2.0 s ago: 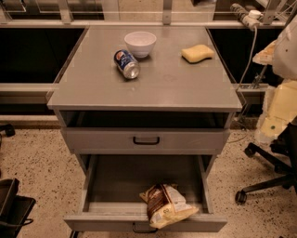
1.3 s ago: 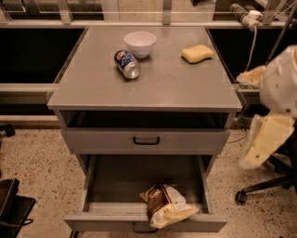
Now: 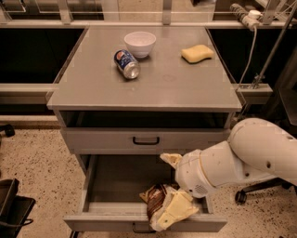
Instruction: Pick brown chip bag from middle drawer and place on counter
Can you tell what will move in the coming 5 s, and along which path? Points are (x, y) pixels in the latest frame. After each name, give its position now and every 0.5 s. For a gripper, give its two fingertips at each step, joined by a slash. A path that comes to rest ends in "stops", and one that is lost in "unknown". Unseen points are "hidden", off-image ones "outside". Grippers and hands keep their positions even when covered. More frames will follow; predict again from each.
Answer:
robot gripper: (161, 156)/(155, 228) (177, 183)/(173, 235) (182, 192)/(178, 236) (184, 185)/(176, 236) (187, 180)/(179, 231) (184, 182)/(173, 231) (179, 183)/(166, 229) (175, 186)/(162, 227) (171, 191)/(160, 222) (168, 196)/(161, 217) (167, 197)/(162, 213)

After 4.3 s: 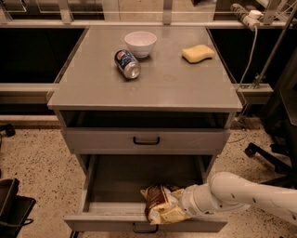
brown chip bag: (166, 204) (166, 203) (165, 203) (166, 202) (170, 200) (173, 199) (179, 183) (184, 167) (186, 163) (198, 139) (208, 102)
robot gripper: (168, 195)/(160, 218) (167, 197)/(161, 214) (167, 198)/(163, 211) (168, 198)/(166, 208) (174, 195)/(172, 205) (180, 192)/(179, 202) (185, 174)/(185, 183) (189, 153)/(190, 163) (191, 146)/(194, 157) (201, 121)/(204, 132) (210, 81)/(213, 92)

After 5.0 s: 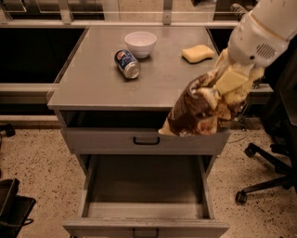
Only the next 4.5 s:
brown chip bag: (208, 102) (212, 81) (217, 59) (216, 37) (203, 30) (192, 34) (189, 38) (188, 40) (190, 49) (193, 56)
robot gripper: (210, 81)/(213, 92) (214, 60)/(217, 71) (218, 39)/(221, 49) (217, 17)/(220, 26) (206, 10)/(209, 19) (197, 16)/(198, 23) (194, 20)/(196, 28) (194, 21)/(195, 29) (194, 22)/(197, 40) (195, 23)/(198, 50)

